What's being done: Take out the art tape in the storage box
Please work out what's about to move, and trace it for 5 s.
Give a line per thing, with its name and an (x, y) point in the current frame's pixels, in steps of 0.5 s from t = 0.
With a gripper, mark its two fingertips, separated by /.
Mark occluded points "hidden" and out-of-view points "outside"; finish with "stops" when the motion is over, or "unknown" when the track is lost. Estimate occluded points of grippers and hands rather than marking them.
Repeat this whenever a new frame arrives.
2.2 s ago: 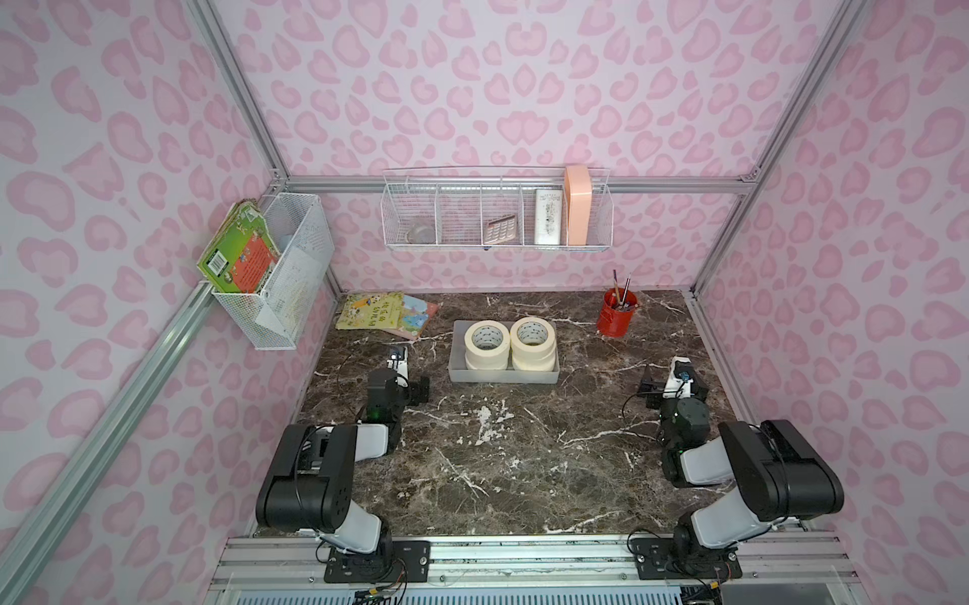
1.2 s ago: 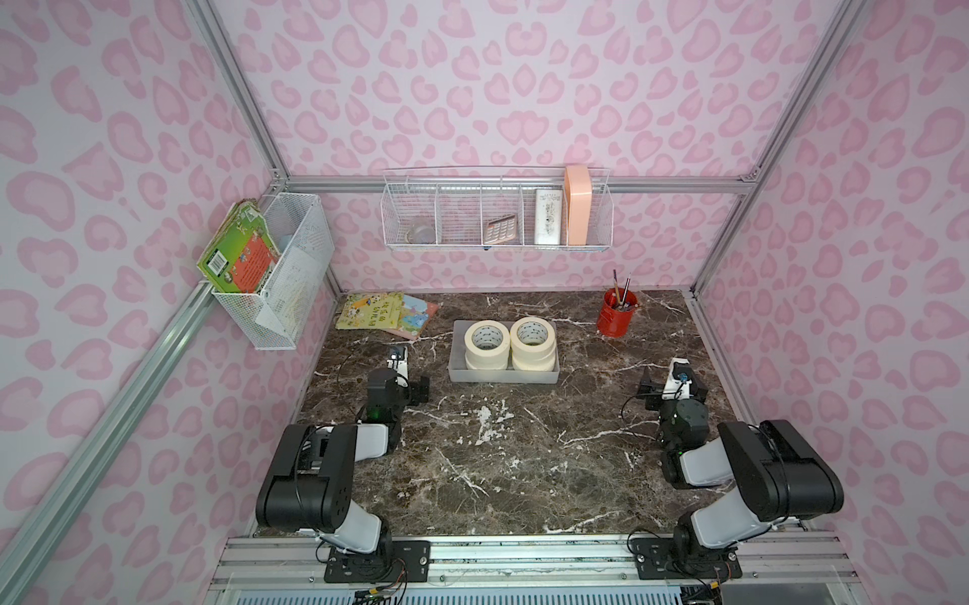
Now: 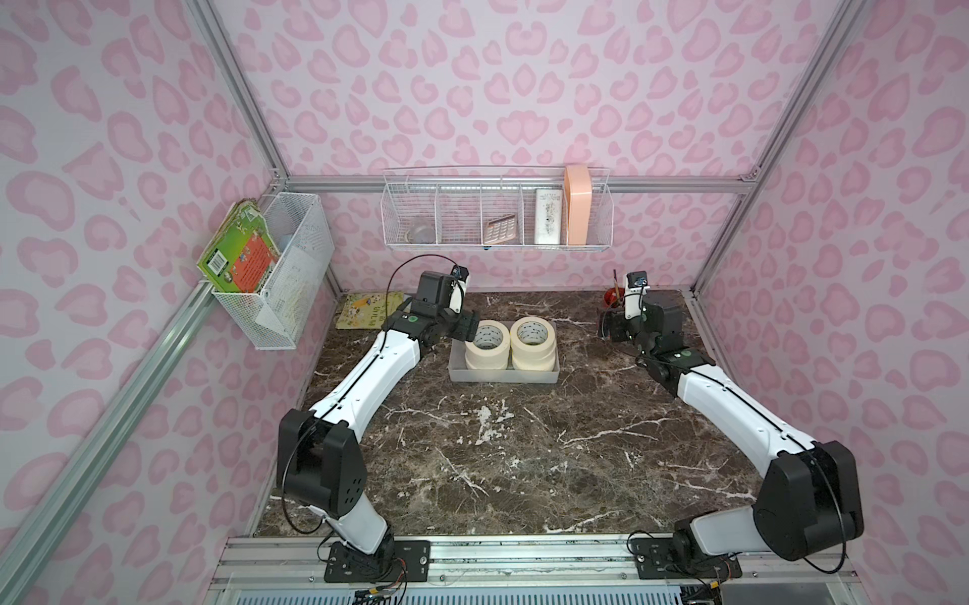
cream masking tape roll: (486, 339) (486, 339) (486, 339) (494, 337) (511, 333) (524, 330) (573, 338) (649, 359) (659, 356) stops
left gripper: (465, 333)/(478, 336) (469, 341)/(482, 343) (468, 343)/(479, 343) (476, 344)/(484, 341) (493, 340)/(500, 338) (500, 334)/(510, 335) (508, 329)/(524, 333) (514, 331)/(530, 336) (514, 339)/(530, 341) (511, 343)/(527, 342) (511, 346)/(525, 343)
right gripper: (606, 328)/(624, 327) (599, 340)/(615, 338) (592, 347)/(608, 345) (558, 341)/(572, 341) (526, 330)/(536, 337) (539, 329)/(546, 333) (586, 338)/(594, 341) (661, 358)/(671, 361) (670, 354)/(681, 357) (660, 349)/(675, 351) (622, 353)/(638, 355)

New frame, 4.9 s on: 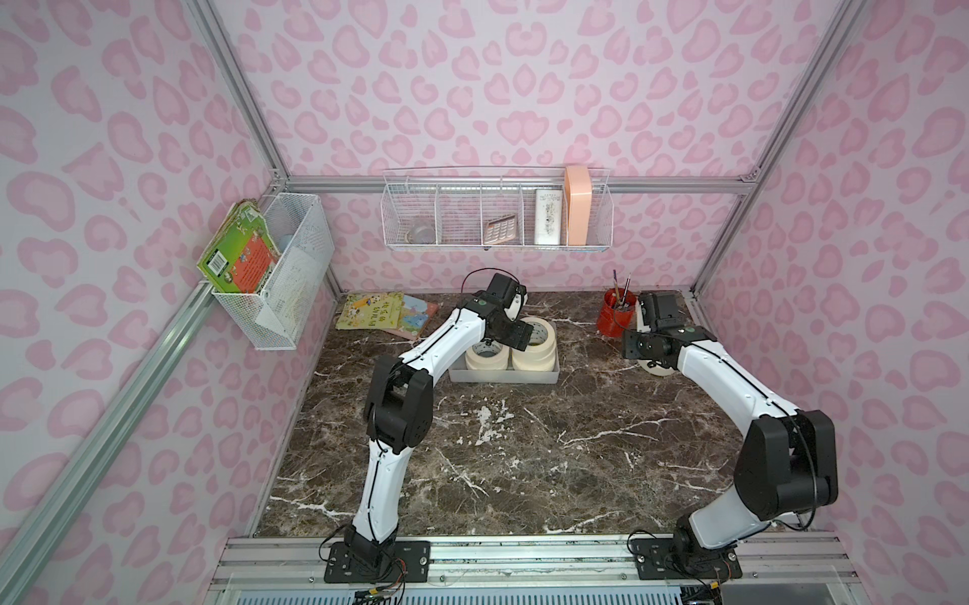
cream masking tape roll: (533, 336) (533, 336) (534, 335) (540, 342) (562, 345) (595, 350) (612, 358) stops
left gripper: (510, 346)/(525, 343) (513, 345)/(521, 340) (514, 343)/(522, 339) (521, 351)/(529, 347) (527, 353)/(539, 352) (510, 346)/(527, 350) (481, 347)/(498, 350) (475, 352)/(492, 352) (473, 355)/(489, 352) stops
right gripper: (625, 352)/(640, 354) (604, 360)/(619, 360) (578, 357)/(592, 359) (556, 349)/(568, 354) (576, 348)/(584, 351) (608, 351)/(617, 354) (623, 356)/(632, 359) (620, 350)/(631, 353) (607, 353)/(623, 355) (587, 363)/(602, 364) (564, 362)/(579, 364)

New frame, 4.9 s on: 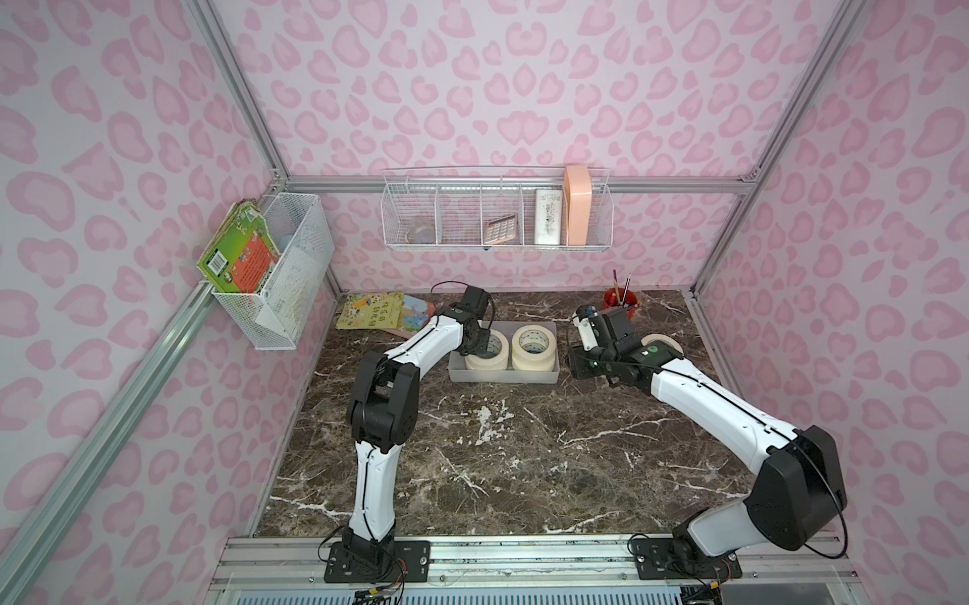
cream masking tape roll: (486, 348) (500, 345) (512, 342) (538, 349) (607, 379) (673, 406) (679, 399) stops
left gripper: (472, 358)/(478, 352) (485, 356)/(491, 350) (496, 355)/(502, 349) (510, 353)/(520, 349) (519, 347)/(535, 350) (523, 353)/(539, 356) (516, 356)/(532, 356) (515, 358)/(528, 354) stops
right gripper: (571, 366)/(586, 368) (546, 352)/(559, 356) (525, 341)/(537, 346) (551, 347)/(560, 350) (620, 378)/(629, 381) (684, 406)/(693, 410) (683, 389)/(695, 393) (647, 371)/(663, 374) (588, 369)/(602, 371) (562, 351)/(574, 355) (550, 346)/(560, 349)

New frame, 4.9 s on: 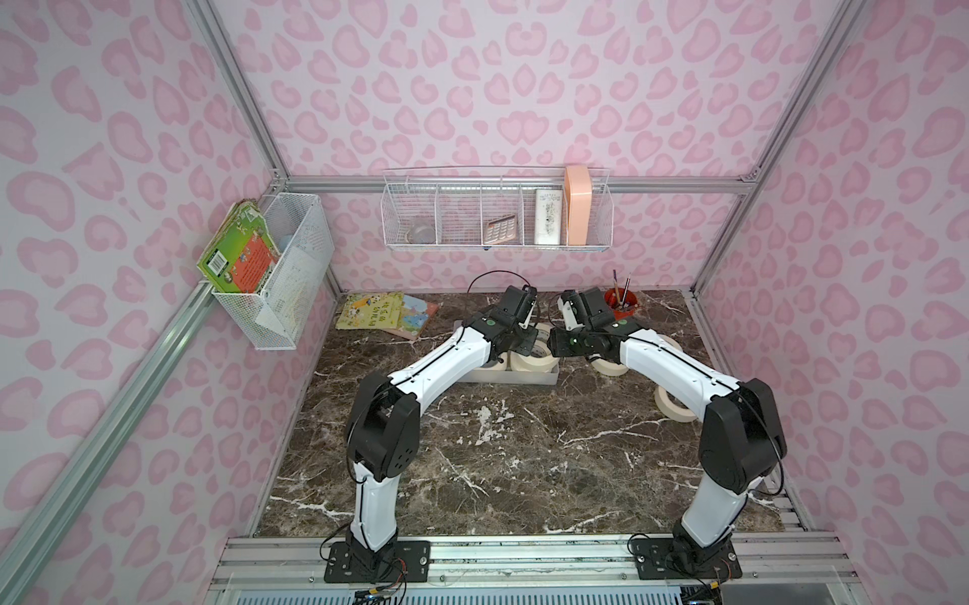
cream masking tape roll: (533, 346) (548, 346) (601, 392) (627, 399) stops
cream masking tape roll: (486, 357) (486, 357) (486, 357) (486, 357) (486, 357) (486, 357) (492, 356) (512, 350) (530, 349) (546, 349) (587, 366)
left gripper: (516, 357)/(524, 351) (524, 354)/(539, 355) (502, 347)/(519, 350) (483, 356)/(499, 357) (476, 361)/(493, 361) (471, 365)/(484, 360) (476, 363)/(484, 357) (495, 359)/(503, 354) (512, 358)/(519, 354) (522, 357)/(534, 356) (518, 352)/(533, 355)
right gripper: (548, 346)/(559, 349) (562, 346)/(571, 349) (612, 390)/(623, 393) (638, 399)/(648, 402) (640, 384)/(656, 387) (620, 377)/(637, 380) (598, 374)/(614, 375) (563, 356)/(578, 359) (542, 349)/(554, 354) (560, 351)/(569, 354) (600, 368)/(609, 371)

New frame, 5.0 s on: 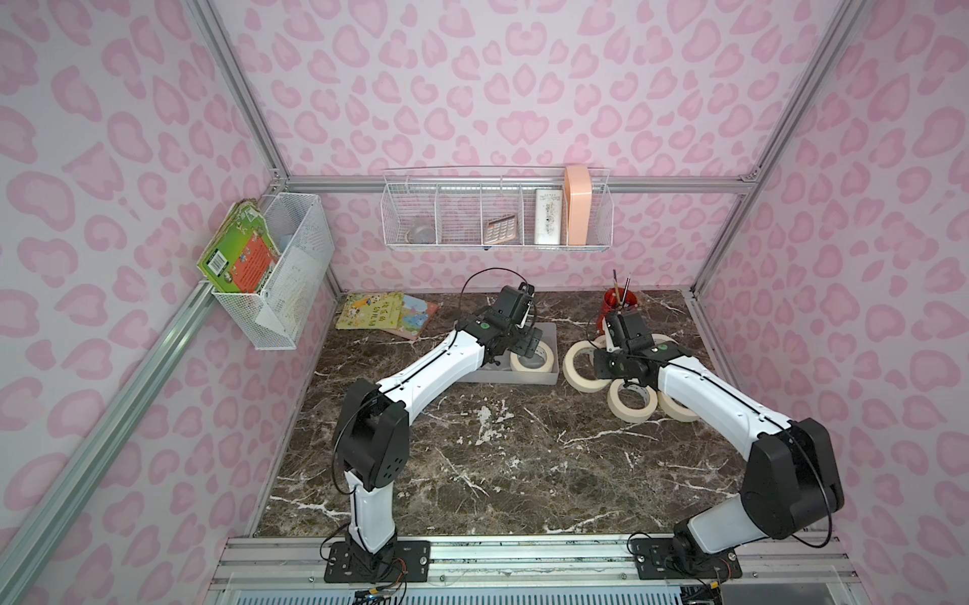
cream masking tape roll: (587, 366) (578, 401) (586, 401) stops
cream masking tape roll: (531, 357) (531, 357) (531, 357) (531, 357) (534, 358) (537, 360) (538, 360) (533, 369) (524, 393) (523, 412) (548, 417)
left gripper: (518, 352)/(533, 355) (525, 349)/(542, 352) (515, 361)/(531, 360) (515, 365)/(524, 360) (515, 357)/(524, 355) (515, 350)/(524, 351) (521, 366)/(535, 361) (517, 377)/(525, 371) (508, 402)/(516, 395) (507, 423)/(515, 415) (539, 428)/(548, 420)
right gripper: (600, 368)/(609, 371) (589, 399)/(598, 402) (597, 399)/(607, 402) (595, 381)/(612, 384) (598, 384)/(614, 386) (600, 386)/(617, 388) (603, 387)/(619, 389) (609, 388)/(626, 390) (619, 391)/(636, 393) (627, 392)/(644, 394) (628, 389)/(647, 390)

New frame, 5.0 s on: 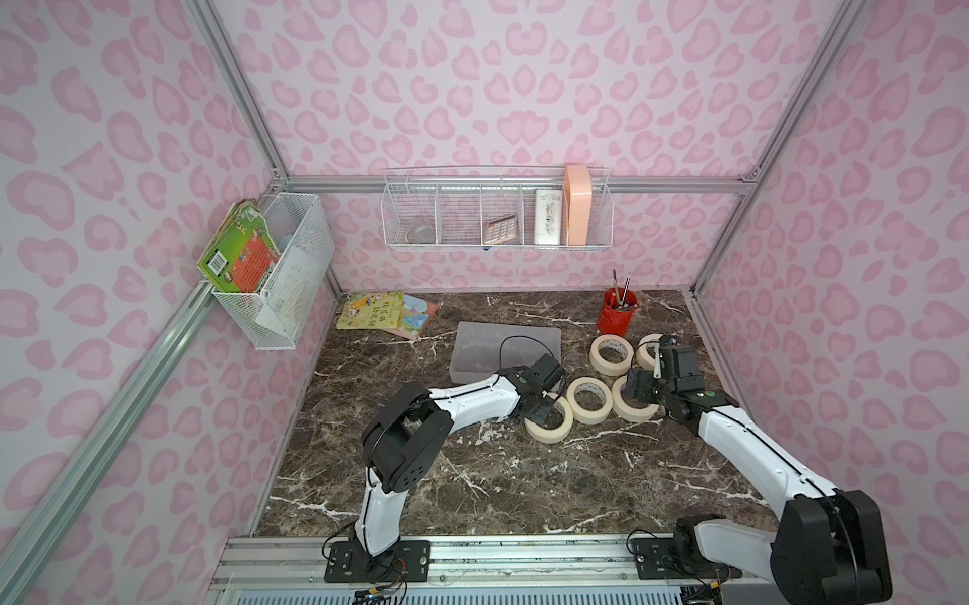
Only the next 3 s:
left gripper: (539, 428)/(548, 420) (538, 422)/(553, 416) (471, 369)/(489, 372) (392, 366)/(412, 366) stops
right gripper: (628, 389)/(647, 390) (633, 384)/(651, 384) (654, 392)/(674, 392) (660, 380)/(680, 380) stops

